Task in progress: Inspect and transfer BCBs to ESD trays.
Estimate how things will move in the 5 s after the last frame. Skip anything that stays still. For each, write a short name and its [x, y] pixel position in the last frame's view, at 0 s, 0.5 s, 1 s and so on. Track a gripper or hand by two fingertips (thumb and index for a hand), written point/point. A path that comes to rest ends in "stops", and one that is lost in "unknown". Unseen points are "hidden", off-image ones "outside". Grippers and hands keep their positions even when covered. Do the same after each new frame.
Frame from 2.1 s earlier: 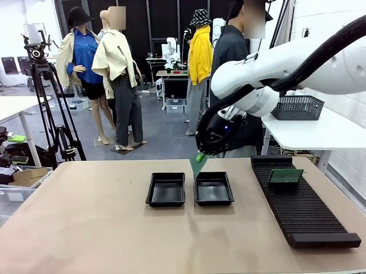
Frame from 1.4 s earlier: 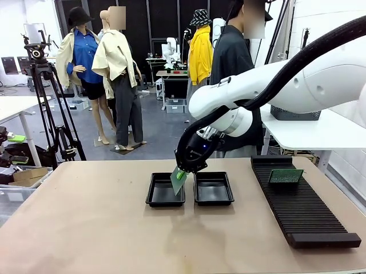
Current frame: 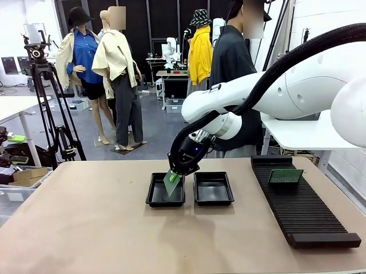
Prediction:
green circuit board: [172, 182] [169, 181] [167, 182] [166, 184] [164, 186] [164, 189] [165, 191] [166, 192] stops
hand on the right: outside outside outside outside outside outside outside outside [226, 144]/[224, 147] [238, 144]/[236, 148] [259, 140]/[256, 144]
robot's right gripper: [173, 180]/[172, 180] [169, 177]/[168, 176] [168, 180]/[167, 179] [168, 183]/[167, 182] [165, 183]/[164, 182] [166, 186]/[161, 184] [178, 184]/[161, 178] [184, 181]/[161, 174] stops

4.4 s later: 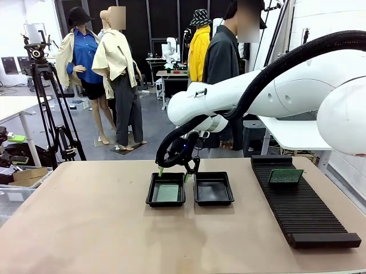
hand on the right: [232, 146]/[230, 149] [259, 140]/[256, 144] outside outside outside outside outside [302, 73]/[304, 76] [295, 80]/[298, 83] [294, 83]/[297, 86] [299, 81]/[303, 86]
robot's left gripper: [24, 143]/[27, 162] [24, 143]/[27, 162] [24, 143]/[27, 162] [24, 143]/[27, 162] [24, 143]/[27, 162] [41, 132]/[40, 152] [81, 118]/[71, 137] [109, 129]/[93, 144] [129, 137]/[111, 149] [145, 150]/[125, 159] [153, 160]/[133, 166]
robot's right gripper: [184, 181]/[161, 175] [184, 181]/[161, 175] [184, 181]/[161, 175] [186, 172]/[163, 164] [199, 154]/[179, 141] [221, 146]/[205, 127] [249, 147]/[238, 126] [274, 150]/[267, 126] [287, 157]/[280, 133] [291, 164]/[284, 140] [292, 164]/[286, 140]

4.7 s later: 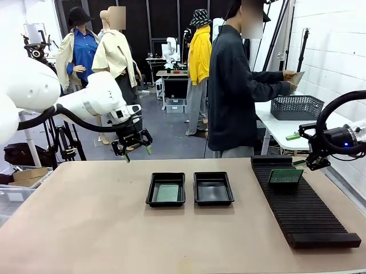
hand on the left: [294, 74]/[297, 74] [288, 78]/[292, 78] [286, 78]/[291, 78] [285, 78]/[289, 78] [286, 77]/[290, 77] [285, 79]/[289, 79] [287, 78]/[290, 79] [286, 78]/[290, 78] [286, 78]/[290, 76] [288, 78]/[292, 74] [292, 79]/[294, 77]
hand on the right: [294, 84]/[297, 86] [303, 79]/[307, 85] [303, 78]/[306, 83] [303, 77]/[306, 81] [303, 78]/[307, 84] [301, 81]/[305, 84] [301, 80]/[306, 83] [300, 79]/[304, 81] [297, 79]/[301, 81] [293, 79]/[297, 82] [293, 79]/[297, 82]
robot's left gripper: [150, 154]/[130, 162] [157, 163]/[137, 169] [165, 170]/[144, 175] [163, 168]/[143, 174] [163, 168]/[143, 174] [163, 170]/[143, 175] [160, 179]/[139, 183] [163, 186]/[142, 188] [159, 188]/[146, 189] [154, 189]/[151, 189] [153, 189]/[153, 189]

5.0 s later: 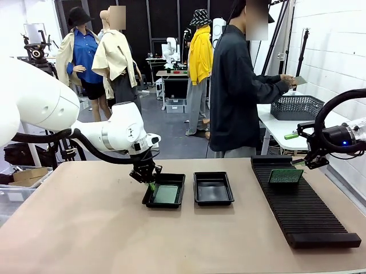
green circuit board: [166, 195] [166, 195] [154, 193] [134, 191] [114, 192] [89, 199] [66, 199] [54, 197] [58, 197] stops
black plastic tray: [164, 191] [164, 191] [153, 190] [133, 188] [110, 188] [85, 194] [61, 194] [49, 194] [53, 192] stops
hand on the left: [292, 79]/[294, 77] [290, 78]/[294, 78] [293, 78]/[296, 78] [292, 77]/[295, 77] [290, 75]/[294, 74] outside [282, 90]/[284, 92] [268, 85]/[267, 88] outside outside outside
hand on the right: [293, 79]/[297, 82] [301, 79]/[303, 82] [298, 80]/[302, 84] [296, 81]/[300, 84] [293, 83]/[297, 86] [290, 88]/[293, 91] [286, 92]/[289, 95] [269, 103]/[270, 107] [234, 132]/[233, 136] [216, 147]/[214, 150] [219, 150]/[216, 153]
robot's left gripper: [153, 189]/[153, 189] [153, 189]/[153, 189] [144, 188]/[144, 188] [123, 186]/[122, 186] [100, 188]/[100, 188] [74, 193]/[73, 193] [49, 192]/[48, 193] [40, 194]/[39, 194] [46, 190]/[41, 191] [48, 178]/[34, 182] [52, 170]/[31, 177]

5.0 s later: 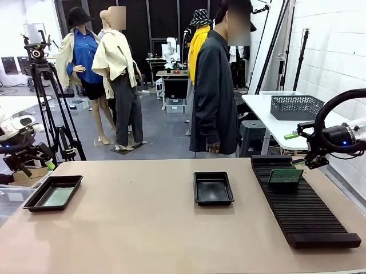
hand on the right: [219, 150]/[216, 153] [225, 145]/[222, 148] [231, 144]/[228, 148] [238, 146]/[235, 149] [242, 147]/[239, 151] [242, 145]/[239, 149] [243, 144]/[240, 148] stops
robot's left gripper: [52, 170]/[31, 177] [51, 171]/[31, 178] [51, 171]/[31, 178] [52, 170]/[31, 178] [52, 156]/[41, 172] [51, 147]/[46, 168] [53, 140]/[49, 161] stops
robot's right gripper: [292, 163]/[285, 139] [292, 163]/[285, 139] [292, 163]/[285, 139] [292, 163]/[285, 139] [292, 163]/[285, 139] [292, 163]/[285, 139] [292, 163]/[285, 139] [292, 163]/[285, 139] [291, 157]/[283, 135] [289, 154]/[275, 142] [292, 150]/[288, 152]

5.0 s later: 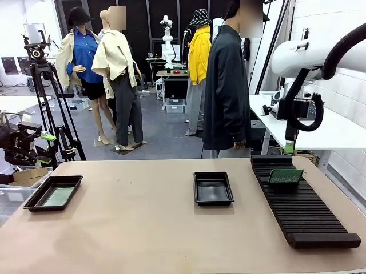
green circuit board: [285, 176] [285, 176] [285, 176] [285, 176] [285, 176] [285, 176] [285, 176] [284, 174] [284, 173] [284, 172] [283, 166]
robot's right gripper: [292, 150]/[288, 152] [292, 142]/[301, 151] [288, 147]/[300, 157] [283, 154]/[291, 165] [284, 162]/[291, 174] [286, 167]/[293, 178] [285, 167]/[292, 178] [287, 171]/[290, 177] [288, 174]/[288, 174] [288, 173]/[288, 173] [286, 163]/[286, 163]

